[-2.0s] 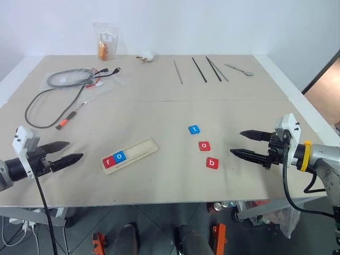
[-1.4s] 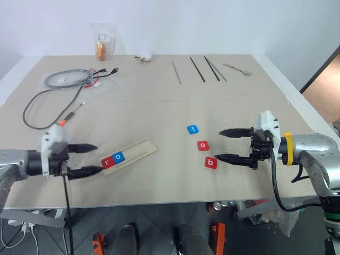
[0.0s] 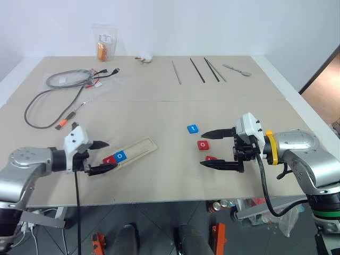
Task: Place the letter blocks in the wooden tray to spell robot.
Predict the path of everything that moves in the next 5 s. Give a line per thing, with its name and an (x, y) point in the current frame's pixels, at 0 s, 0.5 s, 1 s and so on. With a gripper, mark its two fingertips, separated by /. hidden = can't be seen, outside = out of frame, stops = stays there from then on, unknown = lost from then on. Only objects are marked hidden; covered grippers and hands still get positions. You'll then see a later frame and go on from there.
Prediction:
wooden tray: (129, 155) (129, 155) (131, 156) (135, 154) (140, 149) (149, 148) stops
red letter r block: (109, 161) (110, 161) (112, 161) (116, 158) (120, 149) (130, 146) (132, 145) (131, 146) stops
blue letter o block: (120, 156) (121, 156) (123, 156) (128, 154) (132, 147) (142, 146) (143, 145) (142, 146) stops
left gripper: (109, 145)/(118, 165) (106, 151)/(115, 171) (109, 154)/(116, 174) (113, 151)/(118, 170) (119, 142)/(120, 160) (129, 139)/(127, 158) (131, 136)/(130, 156) (124, 133)/(122, 155) (128, 128)/(123, 154) (140, 137)/(137, 165) (149, 145)/(148, 173)
right gripper: (201, 136)/(200, 163) (201, 135)/(200, 161) (201, 133)/(200, 159) (202, 131)/(201, 158) (203, 129)/(202, 156) (207, 132)/(205, 159) (209, 132)/(206, 159) (208, 129)/(206, 156) (212, 130)/(209, 155) (215, 142)/(211, 165) (216, 152)/(212, 173)

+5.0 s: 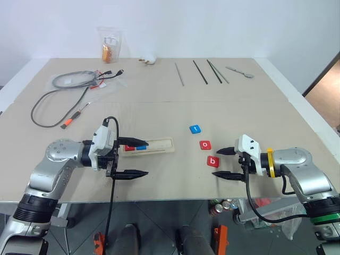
blue letter o block: (141, 146) (141, 146) (140, 146) (139, 146) (137, 146) (136, 146) stops
red letter b block: (213, 161) (212, 159) (199, 155) (168, 149) (157, 147) (152, 144) (147, 144) (144, 146) stops
left gripper: (149, 145)/(148, 173) (148, 142)/(150, 169) (136, 139)/(140, 165) (120, 142)/(127, 165) (117, 145)/(125, 167) (116, 145)/(125, 166) (116, 145)/(125, 166) (116, 145)/(125, 167) (118, 144)/(127, 167) (124, 141)/(133, 165) (133, 135)/(140, 159)
right gripper: (216, 152)/(212, 173) (216, 154)/(213, 167) (203, 151)/(201, 161) (170, 143)/(171, 154) (159, 140)/(160, 151) (154, 138)/(155, 149) (149, 137)/(150, 148) (146, 138)/(147, 150) (150, 129)/(151, 149) (166, 115)/(166, 135) (201, 127)/(199, 147)

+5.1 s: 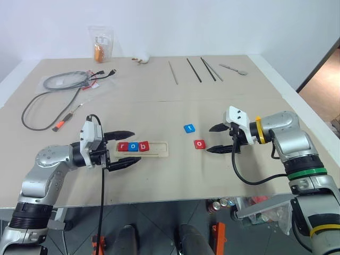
red letter o block: (200, 144) (200, 144) (200, 144) (198, 142) (178, 133) (158, 146) (153, 138) (152, 137) (152, 141) (152, 144) (152, 146)
left gripper: (135, 133)/(141, 158) (139, 136)/(143, 160) (142, 139)/(147, 164) (142, 139)/(147, 164) (125, 140)/(131, 161) (124, 142)/(131, 164) stops
right gripper: (209, 131)/(206, 150) (205, 131)/(201, 150) (205, 137)/(200, 155) (201, 139)/(198, 148) (182, 128)/(180, 138) (160, 140)/(160, 150) (155, 132)/(156, 143) (154, 131)/(155, 142) (154, 134)/(155, 145) (154, 138)/(155, 149) (153, 138)/(155, 152)

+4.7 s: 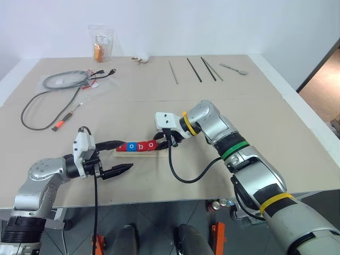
right gripper: (154, 139)/(155, 149) (152, 137)/(155, 154) (151, 135)/(155, 157) (155, 118)/(155, 135) (154, 138)/(154, 140) (156, 142)/(157, 144) (158, 145)/(159, 148) (157, 148)/(158, 151) (155, 152)/(155, 156) (154, 154)/(154, 156) (151, 153)/(151, 156)

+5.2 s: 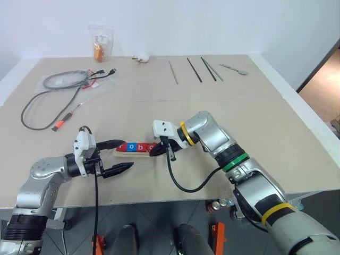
blue letter t block: hidden hidden (190, 129) (190, 129) (190, 129) (190, 129) (189, 128) (182, 130) (172, 137) (169, 144) (164, 144)
left gripper: (125, 141)/(134, 163) (125, 141)/(134, 163) (131, 137)/(138, 159) (139, 133)/(144, 157) (139, 133)/(144, 157) (140, 138)/(145, 161) (138, 136)/(144, 159) (136, 137)/(143, 159) (130, 137)/(138, 158) (127, 137)/(135, 160) (125, 142)/(132, 166)
right gripper: (149, 153)/(150, 156) (147, 148)/(147, 151) (171, 115)/(170, 121) (201, 114)/(195, 131) (200, 120)/(192, 134) (195, 121)/(186, 135) (190, 124)/(185, 133) (184, 126)/(178, 135) (175, 133)/(167, 142) (172, 140)/(164, 149) (167, 139)/(159, 148)

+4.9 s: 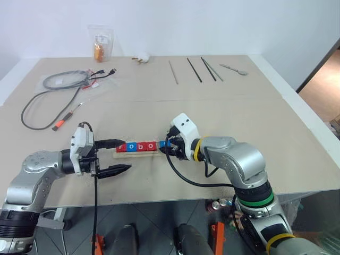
left gripper: (125, 142)/(132, 166) (125, 142)/(131, 166) (125, 142)/(132, 165) (125, 141)/(132, 165) (125, 141)/(132, 165) (125, 141)/(132, 165) (126, 141)/(132, 165) (126, 141)/(133, 165) (126, 141)/(133, 165) (126, 141)/(134, 163) (116, 140)/(126, 158)
right gripper: (167, 140)/(159, 149) (165, 138)/(158, 147) (164, 138)/(157, 147) (164, 139)/(157, 148) (163, 137)/(154, 151) (165, 136)/(152, 154) (179, 127)/(168, 140) (163, 149)/(162, 152) (164, 149)/(162, 152) (163, 148)/(161, 150) (177, 137)/(175, 139)

